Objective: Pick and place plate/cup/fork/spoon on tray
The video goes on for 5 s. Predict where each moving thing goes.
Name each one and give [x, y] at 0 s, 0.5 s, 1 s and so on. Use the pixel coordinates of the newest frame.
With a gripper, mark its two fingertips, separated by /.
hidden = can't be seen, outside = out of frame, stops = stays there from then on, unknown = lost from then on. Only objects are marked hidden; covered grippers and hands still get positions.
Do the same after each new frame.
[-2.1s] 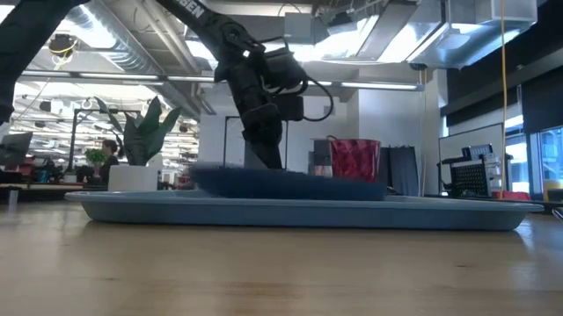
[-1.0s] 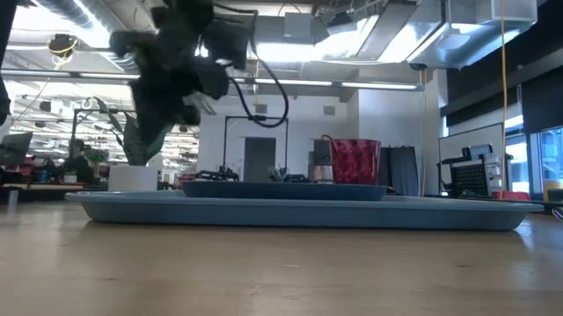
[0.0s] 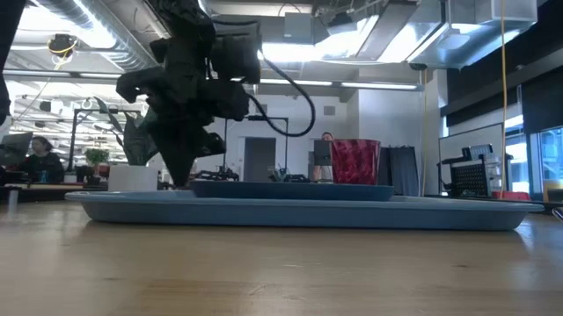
robot's left gripper: [180, 182]/[180, 182] [168, 165]/[168, 165] [180, 67]/[180, 67] [168, 33]/[168, 33] [153, 36]/[153, 36] stops

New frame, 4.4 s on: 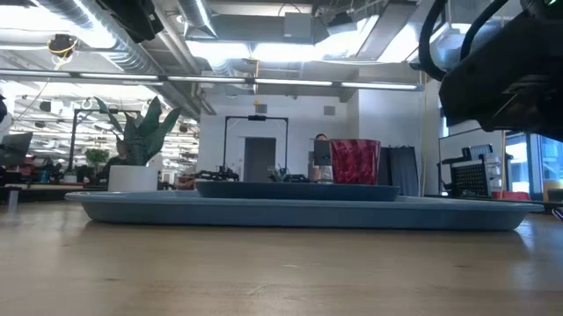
spoon with orange handle: [559, 213] [552, 220] [546, 226] [526, 222] [449, 174] [366, 159] [273, 191] [235, 225] [233, 235] stops
robot's left gripper: [152, 35]/[152, 35] [152, 36]/[152, 36] [152, 36]/[152, 36] [152, 36]/[152, 36] [151, 36]/[151, 36] [152, 36]/[152, 36] [152, 36]/[152, 36] [151, 36]/[151, 36] [151, 36]/[151, 36] [142, 38]/[142, 38] [134, 30]/[130, 22]
robot's right gripper: outside outside outside [523, 219]/[524, 219] [361, 117]/[361, 117] [309, 149]/[309, 149] [217, 164]/[217, 164] [195, 225]/[195, 225] [192, 227]/[197, 229] [191, 176]/[197, 181] [205, 53]/[210, 61]

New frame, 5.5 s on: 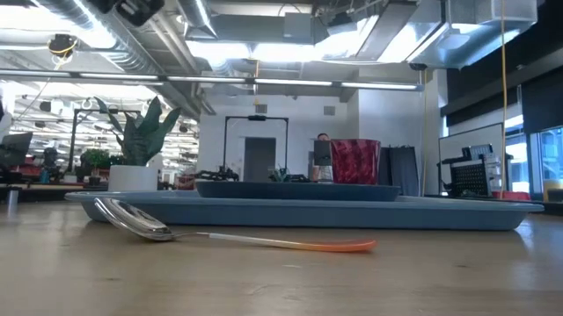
spoon with orange handle: [230, 235] [230, 235] [230, 235] [228, 236] [220, 237] [202, 235] [195, 230] [197, 240] [199, 248] stops
robot's left gripper: [106, 6]/outside [108, 52]/[92, 50] [92, 130]/[69, 132] [100, 196]/[79, 204] [100, 194]/[78, 202] [103, 226]/[81, 235] [100, 228]/[81, 237] [81, 197]/[56, 203] [117, 152]/[90, 154] [194, 138]/[177, 133] [171, 170]/[152, 167]

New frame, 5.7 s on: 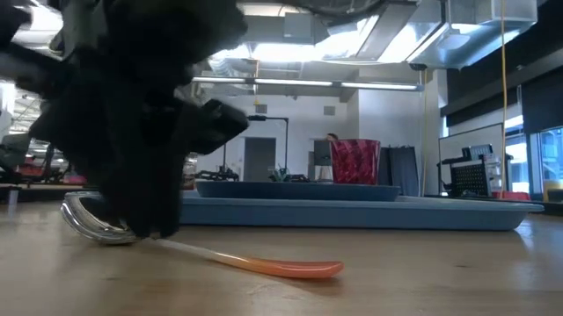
spoon with orange handle: [199, 248] [199, 249] [176, 192] [143, 158] [114, 165] [140, 166] [149, 185] [152, 194] [155, 199] stops
robot's left gripper: [159, 229]/[141, 230] [163, 248]/[148, 251] [149, 211]/[149, 212] [70, 123]/[69, 123] [123, 147]/[123, 147] [143, 158]/[143, 158] [147, 180]/[147, 180] [136, 201]/[135, 201] [147, 202]/[147, 202] [159, 203]/[159, 203] [152, 203]/[152, 203]

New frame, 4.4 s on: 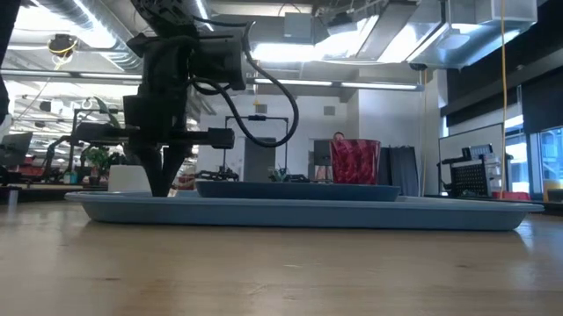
robot's left gripper: [158, 203]/[158, 203] [156, 202]/[156, 202] [144, 202]/[144, 202] [153, 202]/[153, 202] [177, 188]/[177, 188] [132, 163]/[132, 163] [149, 186]/[149, 186] [139, 184]/[139, 184] [137, 199]/[137, 199] [121, 219]/[121, 219] [113, 218]/[113, 218]

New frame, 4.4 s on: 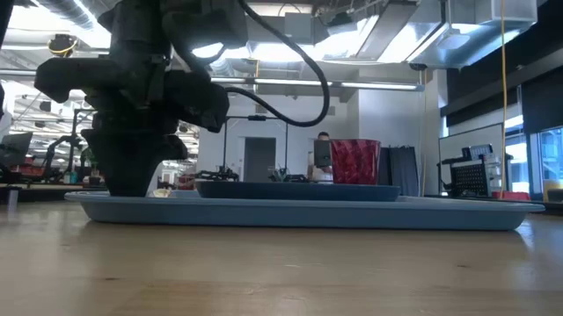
light blue tray: [304, 211] [299, 211] [295, 211] stops
robot's left gripper: [124, 218]/[124, 218] [114, 218]/[114, 218] [108, 215]/[108, 215] [109, 209]/[109, 209] [108, 208]/[108, 208] [112, 171]/[112, 171] [161, 57]/[161, 57] [163, 47]/[163, 47] stops

